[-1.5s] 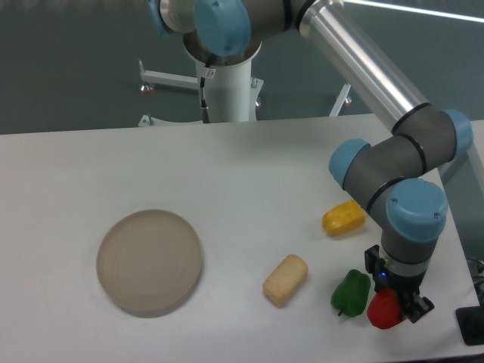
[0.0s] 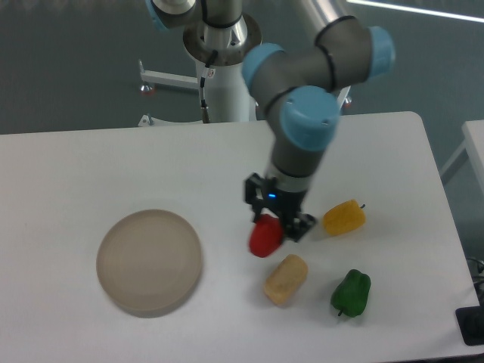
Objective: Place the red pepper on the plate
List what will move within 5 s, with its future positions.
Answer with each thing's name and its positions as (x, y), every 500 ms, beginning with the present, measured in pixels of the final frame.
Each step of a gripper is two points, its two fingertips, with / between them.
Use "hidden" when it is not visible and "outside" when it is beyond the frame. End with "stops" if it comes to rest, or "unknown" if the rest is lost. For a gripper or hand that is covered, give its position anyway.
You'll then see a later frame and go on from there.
red pepper: (266, 235) (217, 244) (168, 253) (146, 259) (144, 261) (145, 261) (145, 260) (145, 260) (148, 260) stops
gripper: (264, 233)/(250, 222) (201, 249)/(188, 239) (164, 253)/(151, 243) (154, 261)/(143, 250) (154, 263)/(144, 252) (155, 262)/(144, 251) (156, 263)/(144, 250) (158, 264)/(143, 247) (160, 266)/(141, 244) (163, 265)/(137, 238) (212, 245)/(179, 222)

